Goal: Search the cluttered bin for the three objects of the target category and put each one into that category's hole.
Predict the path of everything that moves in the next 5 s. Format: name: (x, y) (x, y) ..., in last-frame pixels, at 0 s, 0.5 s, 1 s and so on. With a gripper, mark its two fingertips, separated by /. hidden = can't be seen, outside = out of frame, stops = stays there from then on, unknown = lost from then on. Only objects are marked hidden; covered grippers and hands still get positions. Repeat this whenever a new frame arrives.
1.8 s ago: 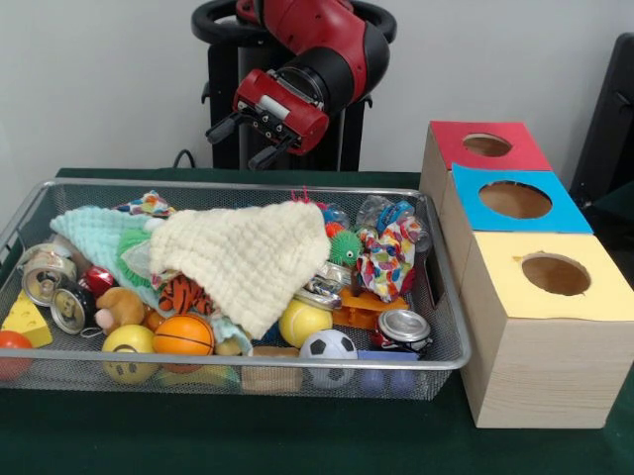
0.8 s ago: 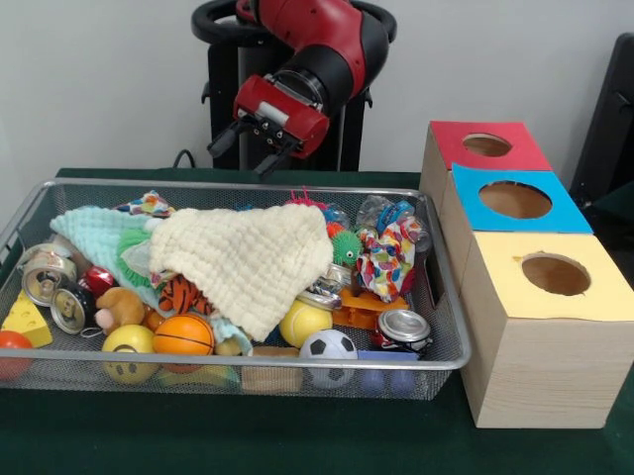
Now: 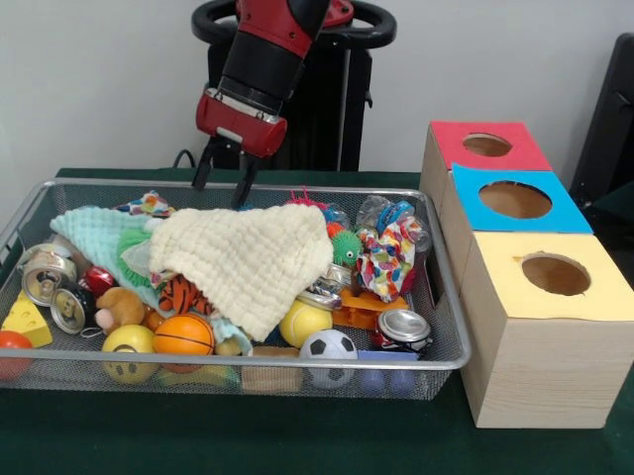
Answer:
cream cloth: (248, 259) (248, 259) (252, 266) (257, 271) (263, 275) (273, 277) (290, 267) (298, 259) (288, 257) (280, 246) (273, 220)
crumpled polka-dot paper with white edge: (170, 265) (170, 265) (172, 265) (178, 261) (185, 257) (196, 265) (223, 249) (226, 216) (210, 206) (207, 193) (213, 158)
gripper: (227, 200)/(198, 186) (233, 206)/(200, 195) (234, 230)/(199, 219) (242, 258)/(208, 248) (226, 260)/(226, 260) (239, 260)/(239, 260) (288, 210)/(288, 210) (273, 202)/(273, 202) (256, 195)/(256, 195) (267, 200)/(267, 200) (256, 155)/(256, 155)

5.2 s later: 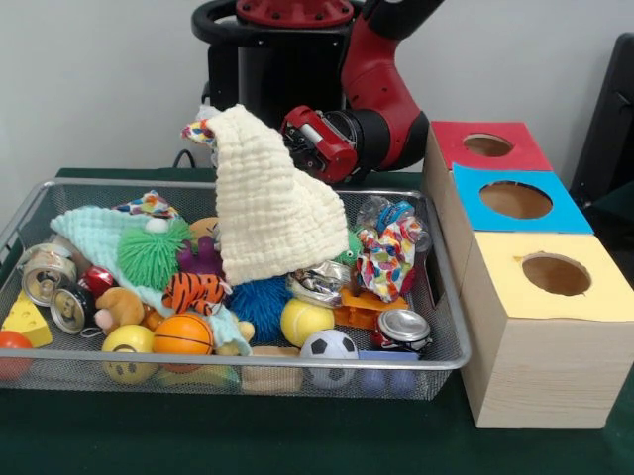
cream cloth: (270, 207) (272, 209) (267, 231) (266, 237) (266, 237) (266, 237) (266, 237) (262, 235) (264, 220) stops
crumpled polka-dot paper with white edge: (217, 139) (220, 142) hidden hidden hidden hidden hidden hidden (210, 212) stops
gripper: (262, 143)/(262, 143) (264, 148)/(264, 148) (276, 173)/(256, 152) (276, 173)/(256, 152) (278, 175)/(257, 154) (289, 149)/(264, 127) (313, 122)/(279, 103) (274, 212)/(248, 199) (309, 176)/(285, 165) (342, 168)/(313, 159) (344, 167)/(314, 159)

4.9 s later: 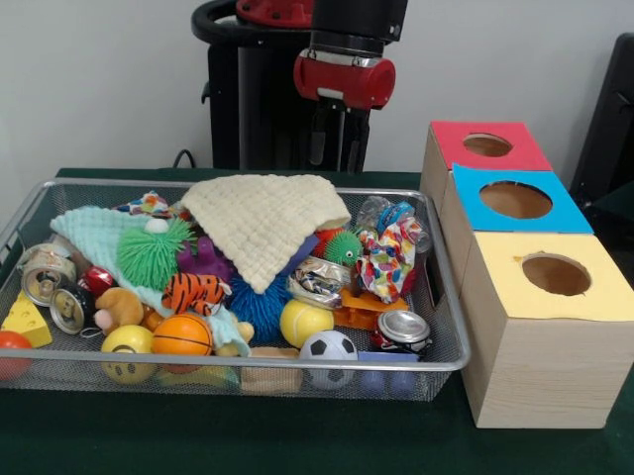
gripper: (344, 167)/(314, 159) (342, 170)/(312, 162) (336, 202)/(305, 195) (340, 222)/(308, 216) (328, 220)/(328, 220) (330, 221)/(330, 221) (348, 224)/(316, 219) (348, 226)/(316, 221) (349, 241)/(316, 236) (352, 244)/(319, 238) (341, 238)/(308, 230)

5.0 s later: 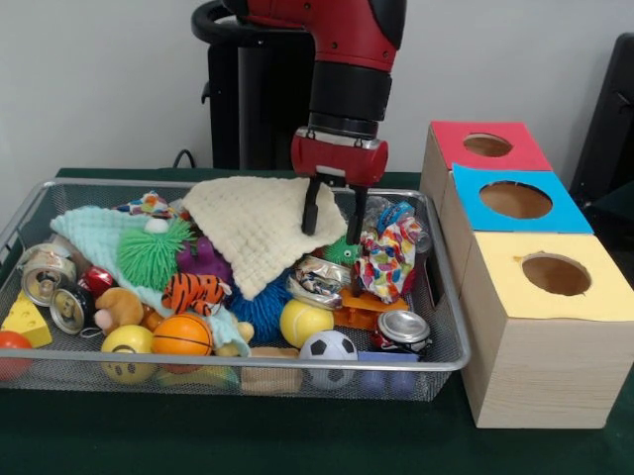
cream cloth: (263, 227) (260, 220) (254, 215) (263, 222) stops
gripper: (340, 237)/(307, 229) (333, 214)/(302, 202) (310, 204)/(284, 192) (275, 193)/(275, 193) (268, 194)/(260, 189) (275, 201)/(243, 183) (347, 186)/(307, 168) (369, 177)/(329, 158) (319, 177)/(286, 156) (297, 170)/(267, 149) (300, 177)/(272, 158)

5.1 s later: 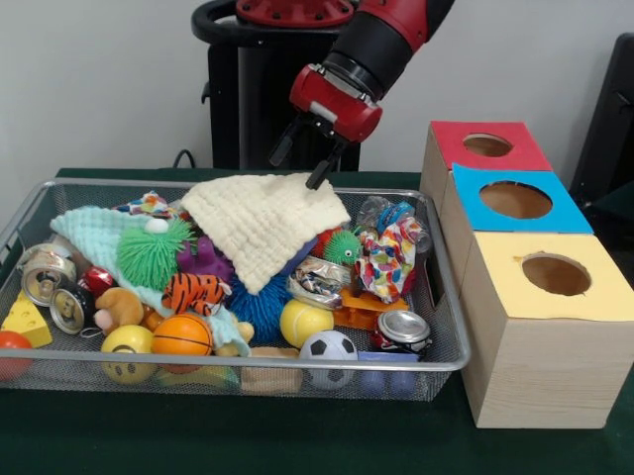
cream cloth: (263, 222) (266, 218) (266, 216) (283, 219) (336, 185) (350, 142) (330, 127) (324, 125) (296, 142) (188, 135) (130, 136)
crumpled polka-dot paper with white edge: (210, 212) (208, 211) (207, 209) (224, 211) (276, 222) (302, 262) (275, 304) (266, 308) stops
multicolored spiky caterpillar toy: (322, 233) (320, 233) (320, 233) (325, 235) (354, 229) (355, 211) (325, 223) stops
gripper: (300, 177)/(272, 157) (300, 203)/(275, 185) (295, 204)/(288, 199) (310, 193)/(310, 193) (359, 133)/(359, 133) (351, 84)/(351, 84) (330, 65)/(330, 65) (329, 63)/(329, 63) (310, 75)/(310, 75) (192, 74)/(192, 74) (124, 71)/(124, 71)

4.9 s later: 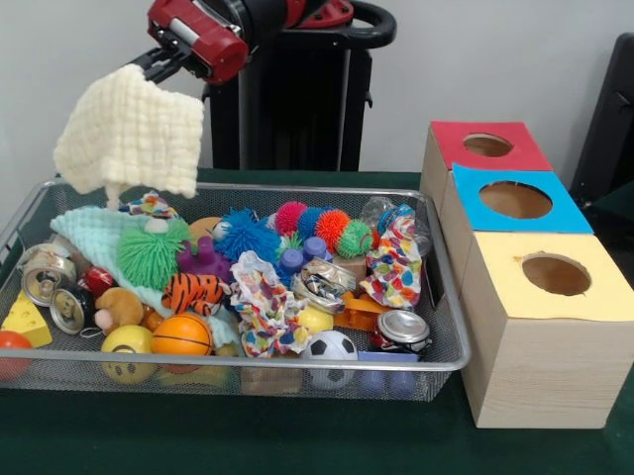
cream cloth: (132, 134) (118, 158) (123, 262) (125, 287) stops
gripper: (122, 70)/(122, 70) (114, 60)/(106, 54) (132, 70)/(96, 44) (137, 69)/(100, 44) (198, 171)/(161, 159) (222, 188)/(180, 182) (274, 194)/(225, 196) (316, 212)/(268, 222) (324, 242)/(277, 253) (318, 260)/(274, 265) (304, 255)/(262, 256)

